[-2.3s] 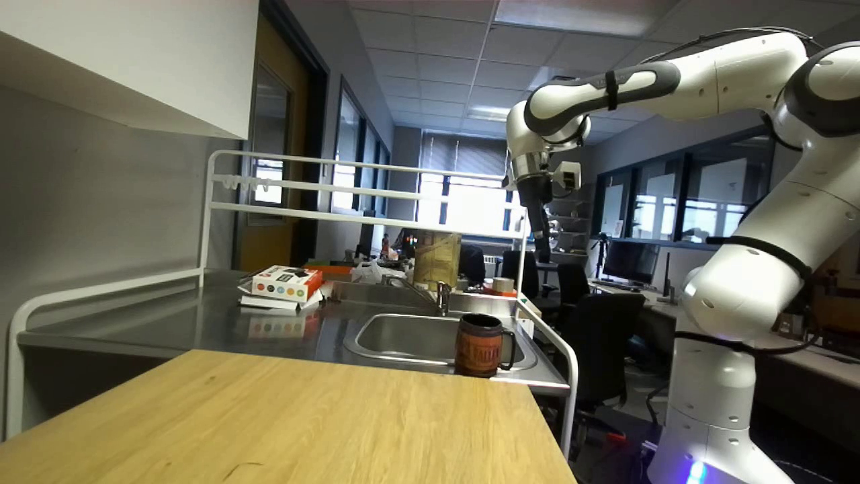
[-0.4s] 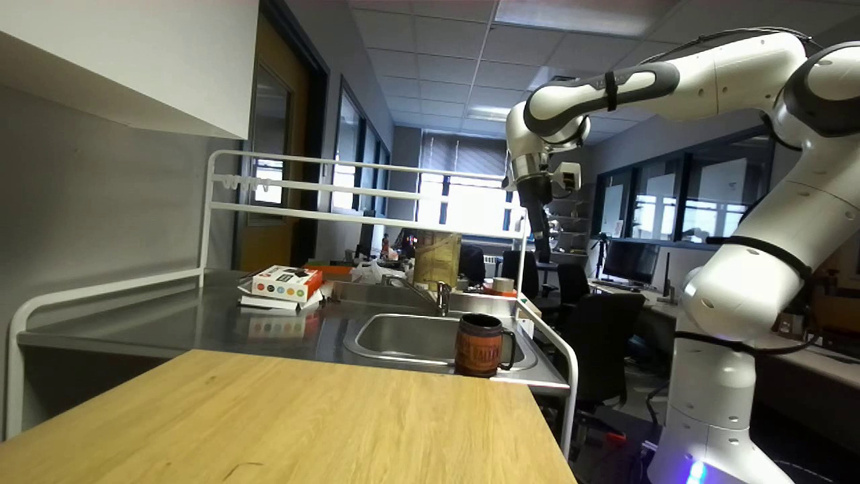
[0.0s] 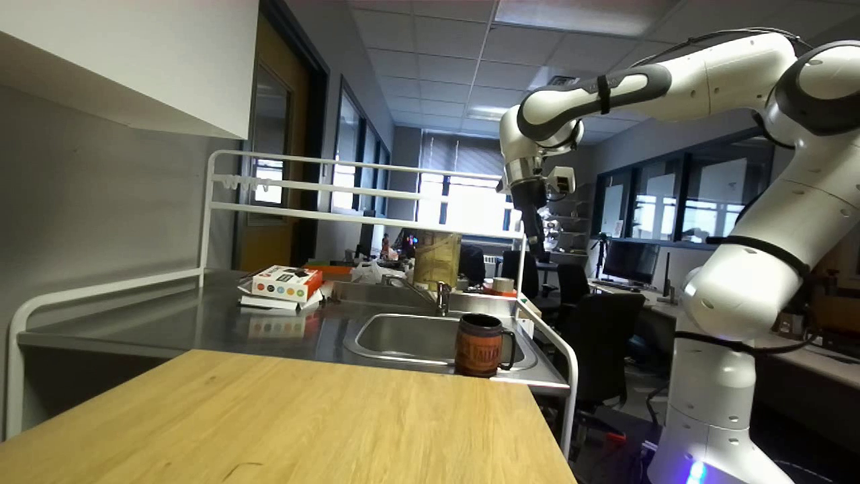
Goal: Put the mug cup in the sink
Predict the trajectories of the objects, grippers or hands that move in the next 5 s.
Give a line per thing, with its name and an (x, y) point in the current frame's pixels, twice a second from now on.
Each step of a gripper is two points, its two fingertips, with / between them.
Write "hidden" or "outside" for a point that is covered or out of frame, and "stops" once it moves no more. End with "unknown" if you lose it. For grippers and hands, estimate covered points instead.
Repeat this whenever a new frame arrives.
orange and black mug: (481, 346) (481, 346) (481, 346) (481, 346) (485, 345) (491, 345) (493, 335) (482, 312) (469, 312) (465, 326) (466, 335)
gripper: (542, 257)/(536, 255) (523, 267)/(515, 268) (507, 278)/(498, 280) (502, 299)/(495, 305) (503, 338)/(498, 346) (498, 342)/(496, 345) (499, 327)/(498, 328) (491, 302)/(490, 303) (479, 306)/(477, 307) (481, 318)/(478, 319) (481, 327)/(478, 329)

